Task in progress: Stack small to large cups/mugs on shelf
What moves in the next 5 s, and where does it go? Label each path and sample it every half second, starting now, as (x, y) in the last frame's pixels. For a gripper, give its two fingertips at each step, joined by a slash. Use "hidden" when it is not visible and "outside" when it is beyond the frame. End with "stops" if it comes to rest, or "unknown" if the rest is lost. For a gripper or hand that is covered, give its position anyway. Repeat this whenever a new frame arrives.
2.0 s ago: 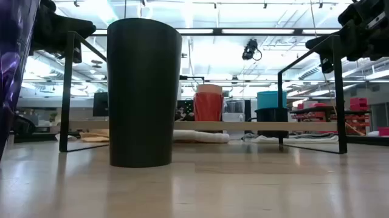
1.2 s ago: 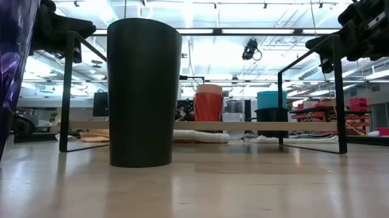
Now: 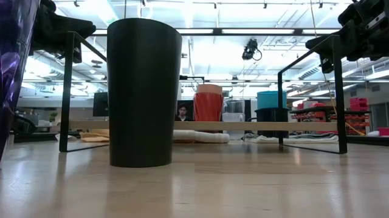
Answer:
robot's left gripper: (95, 28)/(92, 25) (95, 28)/(92, 25) (95, 28)/(92, 25) (95, 28)/(92, 25) (95, 28)/(93, 25) (95, 28)/(92, 25) (95, 28)/(92, 25) (95, 28)/(92, 25) (95, 28)/(92, 25) (95, 26)/(92, 22) (93, 11)/(90, 7)
robot's right gripper: (306, 46)/(305, 47) (306, 46)/(305, 47) (306, 46)/(305, 47) (306, 46)/(305, 47) (306, 46)/(305, 47) (306, 46)/(305, 47) (306, 46)/(305, 47) (306, 46)/(305, 47) (306, 44)/(305, 46) (310, 6)/(309, 8) outside

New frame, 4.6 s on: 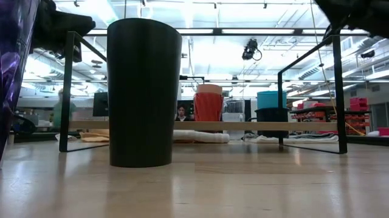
robot's left gripper: (95, 24)/(92, 20) (93, 10)/(90, 6) outside outside outside outside outside outside outside outside outside

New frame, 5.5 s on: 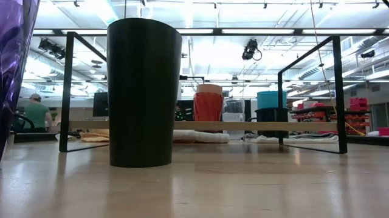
purple translucent cup: (9, 70) (9, 70) (9, 70) (9, 70) (9, 70) (9, 70) (9, 70) (7, 64) (5, 59) (3, 35) (4, 7)
robot's right gripper: outside outside outside outside outside outside outside/(59, 7) outside/(46, 13) outside/(26, 22) outside/(15, 9) outside

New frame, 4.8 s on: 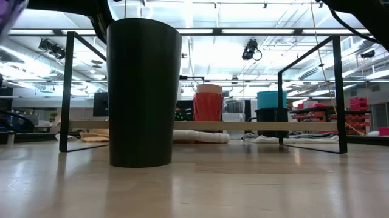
purple translucent cup: (4, 10) (5, 4) hidden (113, 0) (135, 26) (149, 41) hidden hidden hidden hidden hidden
robot's right gripper: outside outside outside outside (158, 18)/(158, 18) (163, 38)/(164, 38) (163, 51)/(164, 52) (159, 60)/(159, 61) (159, 63)/(159, 64) stops

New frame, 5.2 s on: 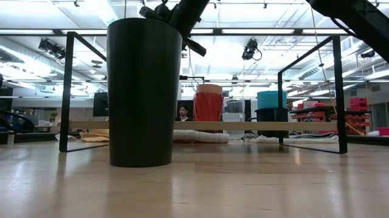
purple translucent cup: hidden hidden hidden hidden (123, 88) (136, 85) (149, 83) (162, 80) (165, 82) (168, 84) (168, 85)
robot's right gripper: (159, 63)/(159, 63) (158, 62)/(159, 63) (153, 59)/(157, 62) (148, 79)/(152, 81) (147, 72)/(148, 72) (160, 72)/(160, 72) (167, 50)/(168, 50) (182, 60)/(182, 60) (187, 72)/(187, 72) (182, 72)/(185, 73) (176, 68)/(180, 71)

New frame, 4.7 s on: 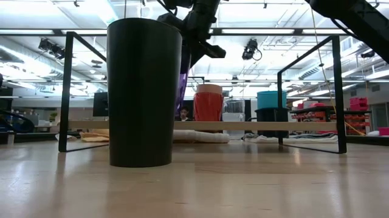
purple translucent cup: (170, 85) (167, 86) (165, 86) (162, 87) hidden hidden hidden hidden hidden hidden hidden
robot's right gripper: (180, 71)/(184, 73) (174, 67)/(180, 71) (172, 66)/(180, 71) (164, 62)/(171, 67) (164, 62)/(172, 68) (163, 62)/(174, 70) (161, 45)/(172, 56) (179, 23)/(187, 36) (186, 40)/(190, 47) (186, 65)/(190, 70) (173, 63)/(179, 69)

